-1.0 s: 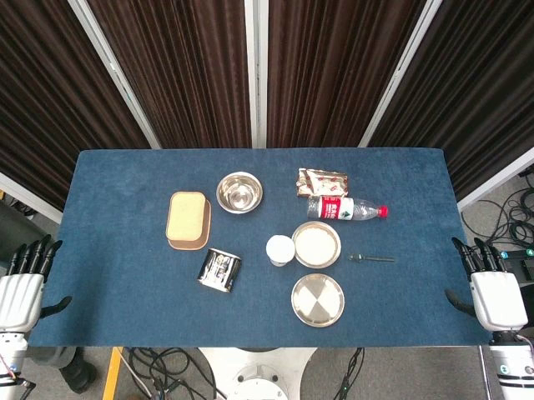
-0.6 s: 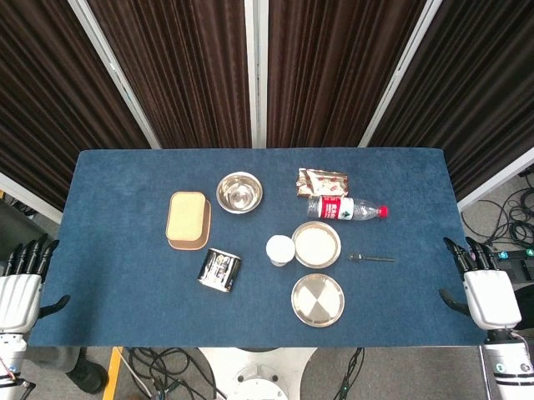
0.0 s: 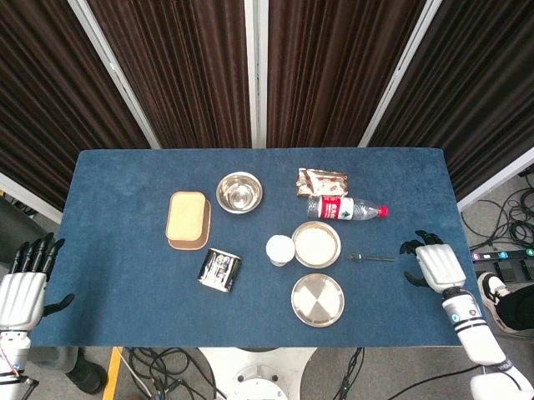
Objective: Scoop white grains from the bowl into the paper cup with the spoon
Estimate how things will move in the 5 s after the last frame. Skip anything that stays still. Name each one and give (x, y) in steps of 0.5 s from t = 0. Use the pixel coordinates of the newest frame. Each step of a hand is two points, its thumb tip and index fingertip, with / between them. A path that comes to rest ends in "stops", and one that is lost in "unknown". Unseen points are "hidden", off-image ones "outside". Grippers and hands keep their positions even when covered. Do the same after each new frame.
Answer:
clear plastic spoon: (370, 258) (370, 258) (370, 258) (371, 258) (374, 256) (365, 242) (340, 234) (325, 235) (319, 237) (326, 237) (330, 232)
left robot hand: (73, 295)/(64, 239) (73, 296)/(63, 240) (72, 297)/(62, 241) (72, 297)/(61, 242) (72, 297)/(62, 241) (70, 295)/(59, 240) (68, 297)/(55, 242) stops
right robot hand: (405, 273)/(400, 252) (380, 261)/(377, 252) (376, 261)/(374, 252) (374, 261)/(371, 253) (376, 259)/(373, 252) (370, 243)/(365, 234) (343, 233)/(337, 225) (328, 231)/(322, 222) (323, 232)/(316, 222) (332, 234)/(325, 226) (338, 231)/(330, 223)

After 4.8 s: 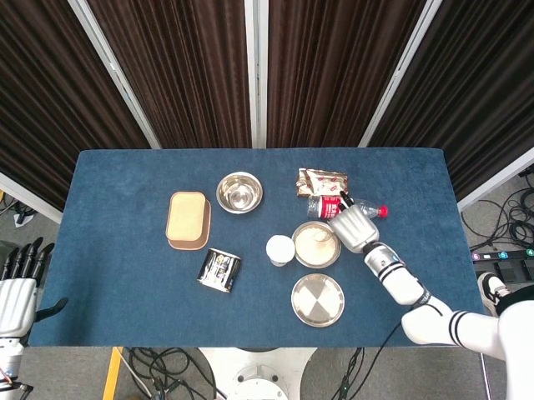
clear plastic spoon: (332, 232) (326, 232) (297, 238) (285, 240) (286, 236) (288, 234) (287, 235) (292, 245) (304, 269) (316, 294) (316, 295)
right robot hand: (340, 231)/(332, 223) (335, 230)/(326, 223) (302, 234)/(293, 224) (294, 231)/(287, 222) (294, 229)/(289, 220) (296, 227)/(291, 219) (294, 231)/(290, 223) (298, 241)/(290, 235) (306, 263)/(297, 256) (328, 283)/(320, 271) (362, 282)/(356, 258)

